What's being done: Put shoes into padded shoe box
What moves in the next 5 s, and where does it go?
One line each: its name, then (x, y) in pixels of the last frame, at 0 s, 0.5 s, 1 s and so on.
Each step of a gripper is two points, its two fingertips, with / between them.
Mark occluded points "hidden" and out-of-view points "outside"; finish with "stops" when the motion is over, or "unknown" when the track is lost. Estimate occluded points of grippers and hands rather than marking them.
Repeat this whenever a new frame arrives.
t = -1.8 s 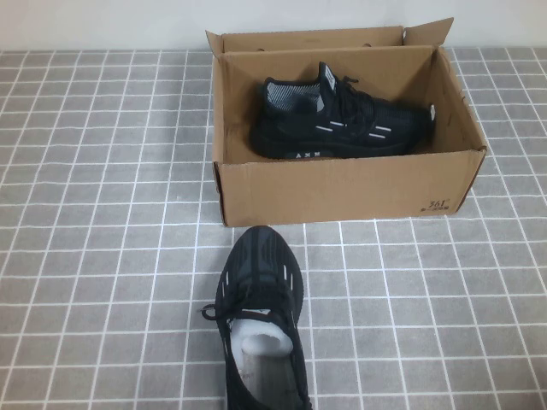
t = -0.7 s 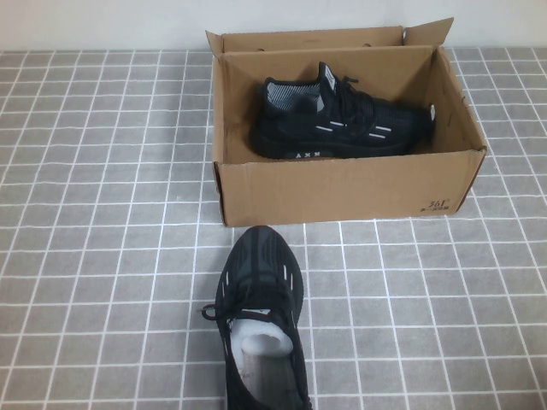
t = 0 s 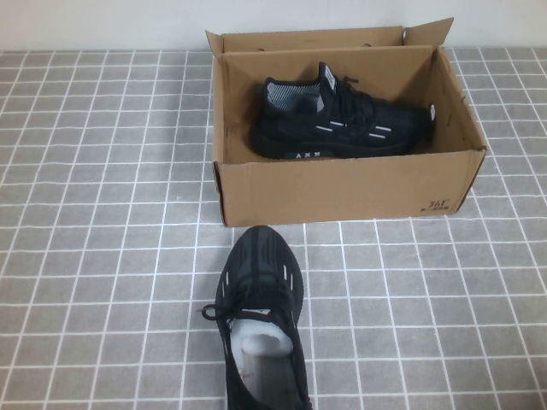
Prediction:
black knit sneaker: (262, 325) (262, 325) (262, 325) (262, 325) (262, 325) (262, 325) (262, 325) (261, 325) (288, 320) (351, 223) (376, 143)
robot's left gripper: outside outside outside outside (52, 212)/(52, 212) (186, 268)/(186, 268) (241, 300)/(249, 314) (238, 288)/(265, 331) (253, 282)/(255, 284) (313, 176)/(315, 176) (355, 46)/(357, 46)

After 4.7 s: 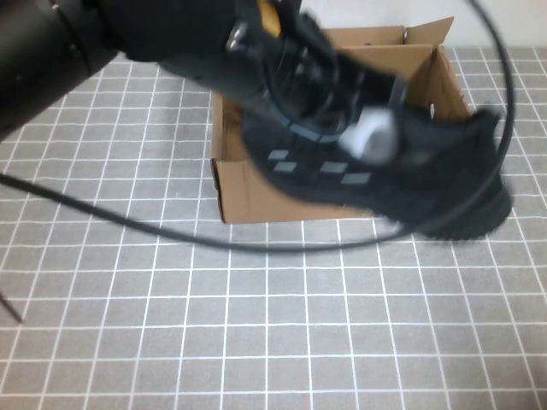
black knit sneaker: (380, 160) (373, 131) (366, 102) (356, 105) (344, 130) (336, 137) (331, 141) stops
robot's left gripper: (347, 105)/(349, 105) (347, 35)/(349, 35) (352, 54)/(354, 54) (340, 59)/(342, 59) (343, 91)/(344, 91) (341, 87)/(356, 84) (335, 53)/(369, 47) (268, 86)/(271, 86) (257, 145)/(257, 145) (220, 21)/(220, 21) (107, 49)/(108, 49)

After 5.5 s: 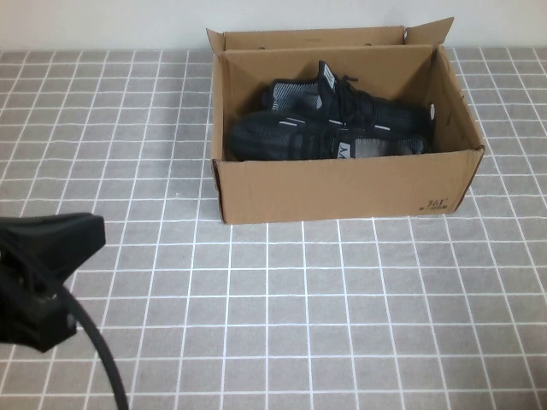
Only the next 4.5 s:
robot's left gripper: (93, 232)/(93, 232) (109, 241)/(109, 241) (86, 222)/(86, 222) (58, 254)/(58, 254) outside outside outside stops

